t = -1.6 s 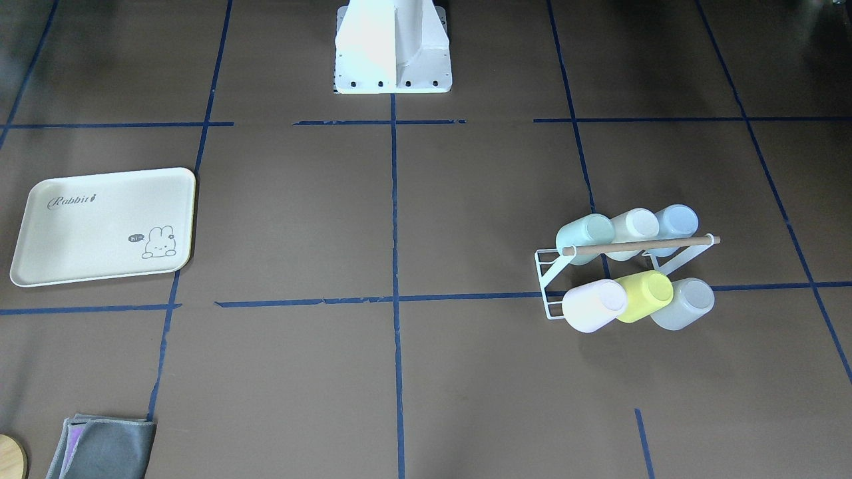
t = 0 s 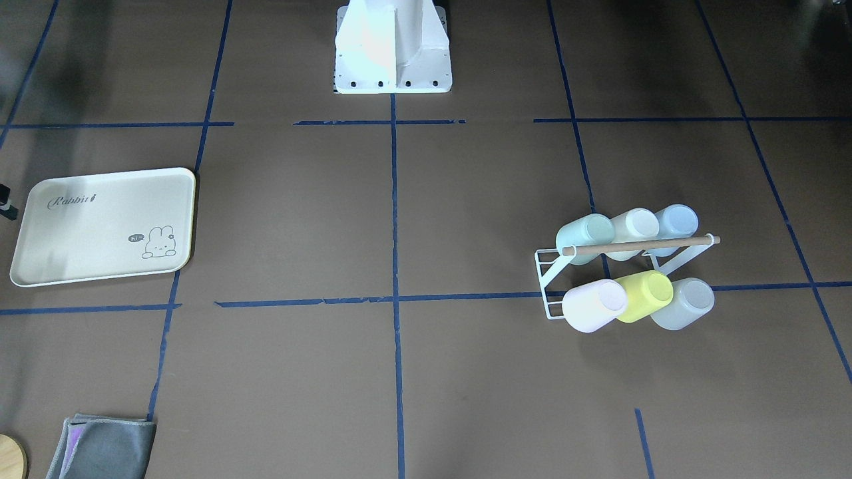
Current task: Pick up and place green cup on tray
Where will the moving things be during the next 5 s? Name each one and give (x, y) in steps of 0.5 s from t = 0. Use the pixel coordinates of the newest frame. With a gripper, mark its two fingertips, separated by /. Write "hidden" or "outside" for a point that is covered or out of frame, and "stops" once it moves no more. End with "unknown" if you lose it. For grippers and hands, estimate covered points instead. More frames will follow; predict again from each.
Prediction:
white rabbit tray: (105, 226) (105, 226) (105, 226) (105, 226) (105, 226) (105, 226) (107, 225) (115, 222) (137, 220) (181, 222) (239, 227)
robot's right gripper: (14, 216)/outside (35, 226)/outside (41, 226)/outside (38, 227)/outside (37, 232)/(5, 238) (35, 234)/(13, 238) (36, 236)/(21, 238) (32, 237)/(30, 237) (52, 228)/(50, 228) (103, 236)/(101, 237) (166, 240)/(164, 240)

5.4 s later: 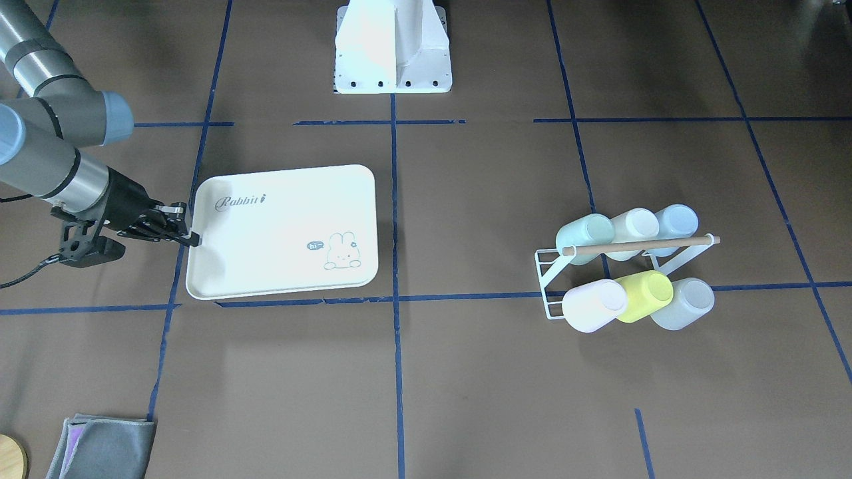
white rabbit tray: (284, 232) (345, 221) (371, 211) (393, 202) stops
robot's right gripper: (195, 241)/(194, 242) (254, 227)/(252, 227) (308, 211)/(306, 211) (318, 204)/(316, 204) (317, 204)/(315, 204) (312, 205)/(310, 205) (313, 204)/(309, 205) (324, 202)/(293, 205) (266, 220)/(215, 224) (117, 237)/(56, 249) outside

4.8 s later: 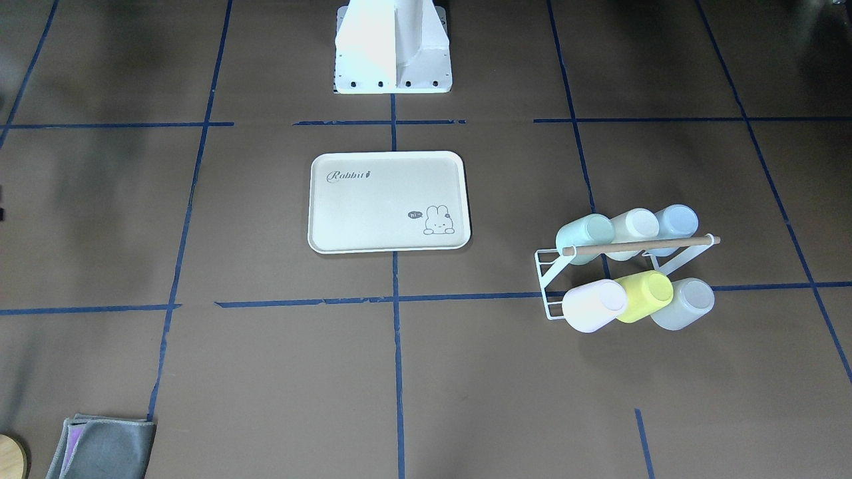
robot's left gripper: outside outside (755, 216)/(701, 183) (644, 215)/(600, 176) (637, 223)/(598, 186) (616, 212)/(590, 176) (597, 207)/(577, 169) (584, 228)/(572, 189) (585, 225)/(578, 186) stops
robot's right gripper: (6, 218)/outside outside stops

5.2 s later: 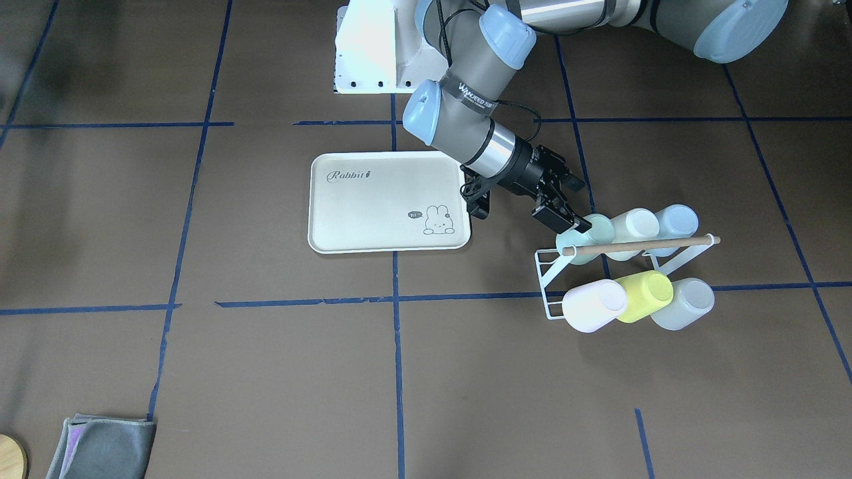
green cup: (584, 238) (584, 238) (585, 239) (586, 241) (588, 242) (592, 242) (597, 240) (602, 235) (608, 219) (615, 203) (602, 193)
robot's left gripper: (588, 228)/(582, 190) (586, 238)/(581, 200) (582, 254)/(578, 216) (581, 263)/(578, 225) (584, 264)/(581, 226) (587, 264)/(583, 226) (590, 262)/(587, 232) (589, 260)/(586, 232) (594, 249)/(590, 221) (602, 231)/(597, 204) (591, 209)/(582, 185)

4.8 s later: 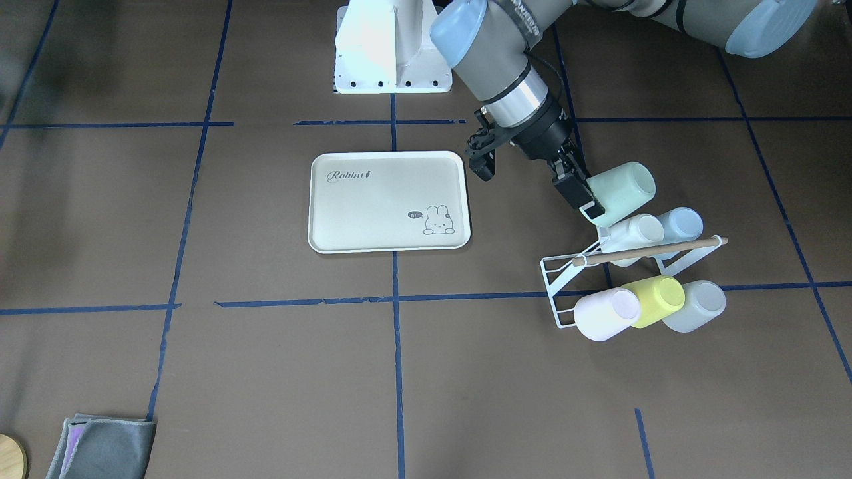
green cup: (619, 193) (571, 193) (526, 192) (487, 190) (448, 187) (432, 178) (426, 182) (425, 194) (424, 205) (414, 198) (398, 196)
robot's left gripper: (598, 216)/(591, 191) (561, 209)/(548, 186) (508, 209)/(484, 189) (485, 210)/(449, 191) (465, 200)/(423, 178) (456, 189)/(413, 166) (432, 180)/(393, 158) (442, 197)/(405, 180) (444, 209)/(408, 195) (434, 203)/(400, 189) (422, 198)/(389, 184)

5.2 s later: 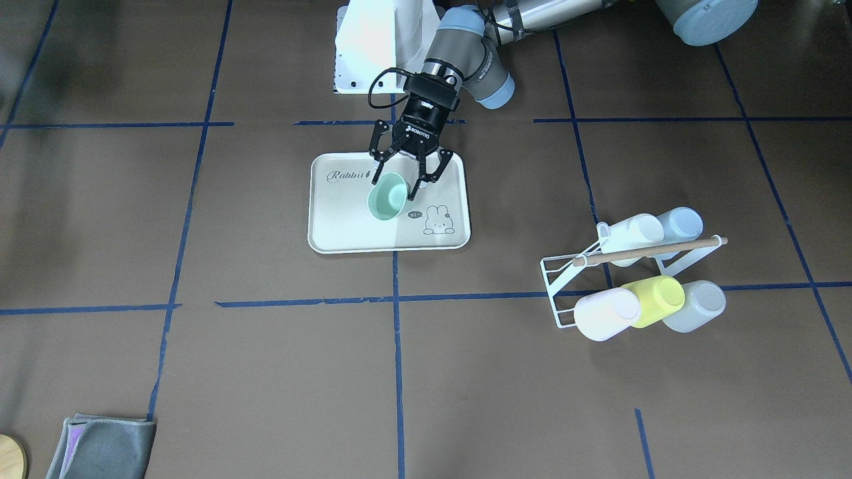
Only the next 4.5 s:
robot's left gripper: (409, 200)/(376, 186) (404, 204)/(372, 191) (405, 201)/(370, 185) (423, 199)/(382, 180) (424, 193)/(382, 171) (409, 179)/(367, 152) (397, 160)/(353, 130) (400, 167)/(358, 137) (425, 173)/(380, 147) (481, 165)/(435, 140)

